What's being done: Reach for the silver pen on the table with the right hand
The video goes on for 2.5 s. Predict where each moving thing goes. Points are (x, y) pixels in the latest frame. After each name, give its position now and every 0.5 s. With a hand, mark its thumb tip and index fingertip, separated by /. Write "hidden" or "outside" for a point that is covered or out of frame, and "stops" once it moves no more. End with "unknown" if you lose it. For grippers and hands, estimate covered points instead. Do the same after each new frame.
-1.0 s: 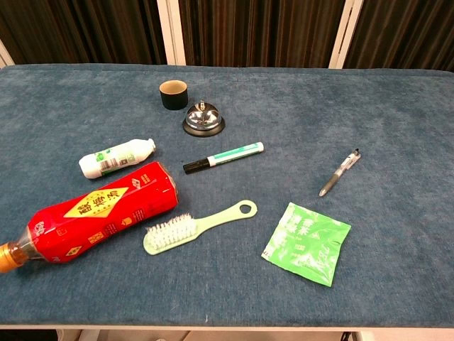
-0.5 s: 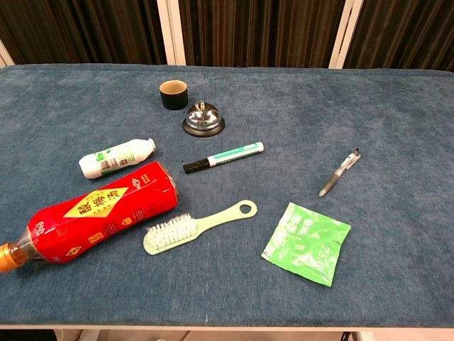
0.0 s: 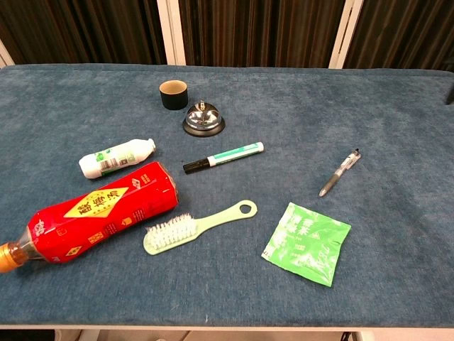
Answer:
silver pen: (340, 173) (340, 173) (340, 173) (340, 173) (337, 171) (321, 148)
right robot hand: outside (368, 156)/(339, 131) (360, 176)/(344, 161) (348, 177)/(338, 163) (341, 173)/(338, 166) (328, 151)/(324, 143)

